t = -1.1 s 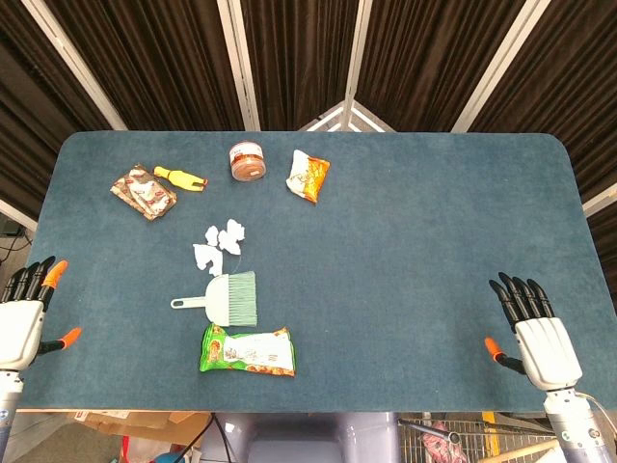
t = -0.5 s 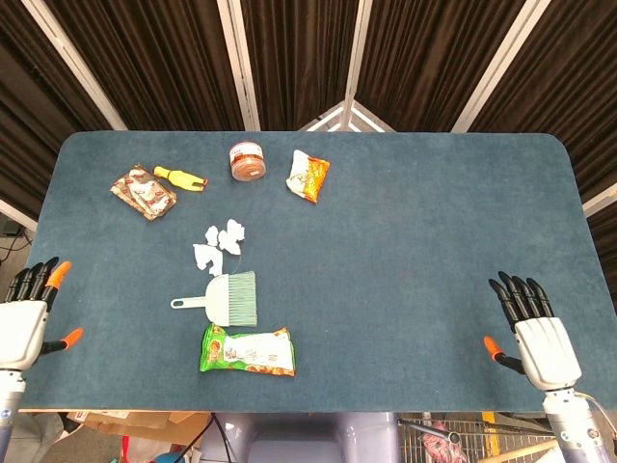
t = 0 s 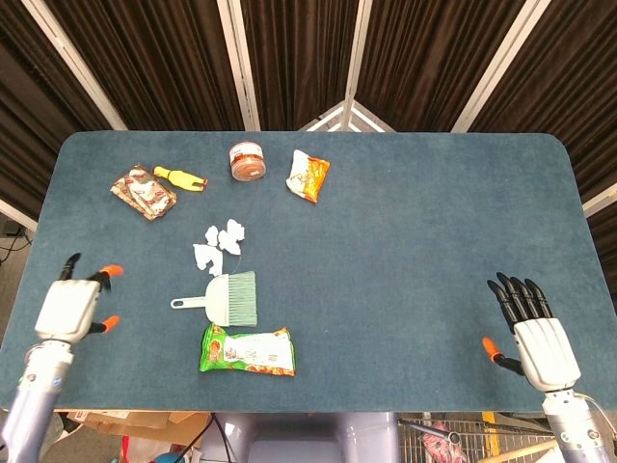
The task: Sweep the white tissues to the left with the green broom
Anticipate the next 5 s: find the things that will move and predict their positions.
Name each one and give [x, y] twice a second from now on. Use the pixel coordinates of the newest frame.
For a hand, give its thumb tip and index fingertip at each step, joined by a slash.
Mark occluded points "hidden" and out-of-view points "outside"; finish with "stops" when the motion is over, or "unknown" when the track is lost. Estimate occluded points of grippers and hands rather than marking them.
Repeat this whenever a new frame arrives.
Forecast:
green hand broom: [223, 300] [223, 300] [223, 300] [223, 300] [223, 300] [220, 289] [216, 269] [237, 251] [245, 233] [240, 241] [200, 240]
left robot hand: [118, 318]/[121, 270] [166, 313]/[169, 290] [180, 313]/[183, 291] [188, 312]/[191, 292] [192, 311]/[195, 295] [190, 297]/[192, 285] [184, 273]/[186, 259] [204, 254]/[207, 240] [219, 238]/[222, 224] [214, 245]/[215, 232] [175, 245]/[176, 232]

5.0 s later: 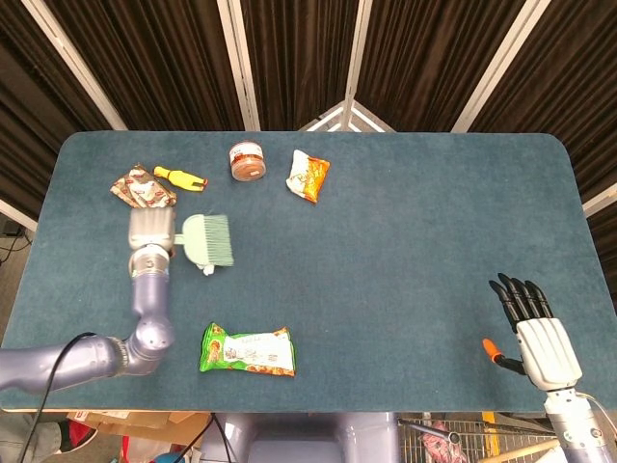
green hand broom: [198, 240] [169, 234] [220, 229] [193, 252] [124, 248] [140, 218] [168, 239] [110, 249] [110, 241] [169, 248] [227, 285]
large crumpled white tissue: [202, 258] [176, 261] [172, 260] [170, 260] hidden [136, 257] [133, 257] [118, 257] [111, 256] stops
crumpled white tissue: hidden [188, 250] [182, 247] [178, 245] [156, 244] [150, 238] [148, 240] [136, 250] stops
left robot hand: [173, 245]/[174, 231] [139, 241]/[138, 227] [190, 236]/[190, 222] [166, 257]/[167, 243] [92, 258]/[92, 243] [105, 232]/[103, 218] [136, 248]/[135, 234] [77, 261]/[75, 246] [76, 256]/[73, 241] [135, 259]/[135, 245] [196, 290]/[198, 276]

